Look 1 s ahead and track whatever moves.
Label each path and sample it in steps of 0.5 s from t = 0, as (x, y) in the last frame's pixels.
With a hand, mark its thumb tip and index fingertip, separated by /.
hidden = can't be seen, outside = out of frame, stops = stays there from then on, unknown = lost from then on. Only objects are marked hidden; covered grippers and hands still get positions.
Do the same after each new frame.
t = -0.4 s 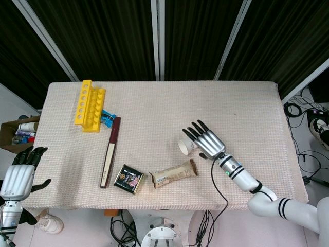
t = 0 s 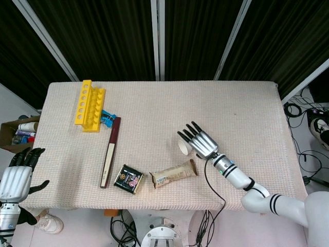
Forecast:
white paper cup: (188, 145) (186, 144) (189, 132)
right robot hand: (197, 154)/(178, 132) (184, 151)/(174, 137) (185, 138)/(184, 128)

